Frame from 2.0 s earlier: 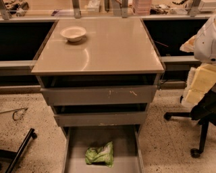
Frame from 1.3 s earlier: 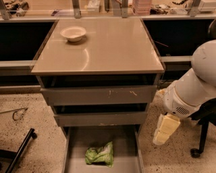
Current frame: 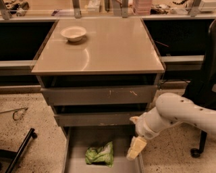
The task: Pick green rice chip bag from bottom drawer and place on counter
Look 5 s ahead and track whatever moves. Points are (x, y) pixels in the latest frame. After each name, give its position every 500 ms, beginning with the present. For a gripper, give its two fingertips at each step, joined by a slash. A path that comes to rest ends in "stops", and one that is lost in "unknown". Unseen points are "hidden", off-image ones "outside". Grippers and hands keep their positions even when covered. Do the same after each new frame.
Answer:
robot gripper with yellow fingers: (131, 119)/(130, 158) (125, 122)/(122, 158) (120, 125)/(115, 159) (115, 130)/(108, 161) (112, 134)/(105, 163) (108, 134)/(100, 162) (105, 134)/(97, 160) (106, 136)/(98, 162) (106, 138)/(98, 164) (103, 140)/(97, 165) (101, 143)/(96, 166)

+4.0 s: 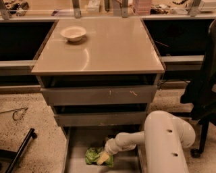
green rice chip bag: (100, 155) (100, 155) (100, 155) (100, 156) (100, 156) (100, 153) (99, 144) (98, 138) (94, 133) (86, 122) (79, 117)
robot gripper with yellow fingers: (106, 138)/(98, 164) (103, 140)/(97, 165) (101, 143)/(96, 166) (99, 145)/(96, 164) (99, 147)/(96, 160) (99, 146)/(96, 154) (98, 138)/(95, 145) (97, 132)/(94, 139) (94, 126)/(91, 134) (86, 114)/(84, 124) (79, 109)/(77, 120)

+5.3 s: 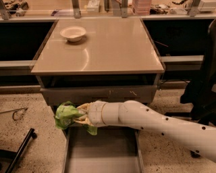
green rice chip bag: (76, 117) (65, 97) (46, 64) (41, 52) (46, 46) (62, 36) (85, 42) (90, 52) (91, 54) stops
robot gripper with yellow fingers: (76, 109)/(74, 120) (64, 88)/(62, 101) (42, 55)/(40, 68) (38, 42)/(37, 57) (43, 36)/(41, 51) (58, 26)/(57, 40) (81, 32)/(80, 45) (88, 42)/(84, 54) (88, 44)/(85, 56) (89, 45)/(84, 58) (89, 43)/(84, 61)

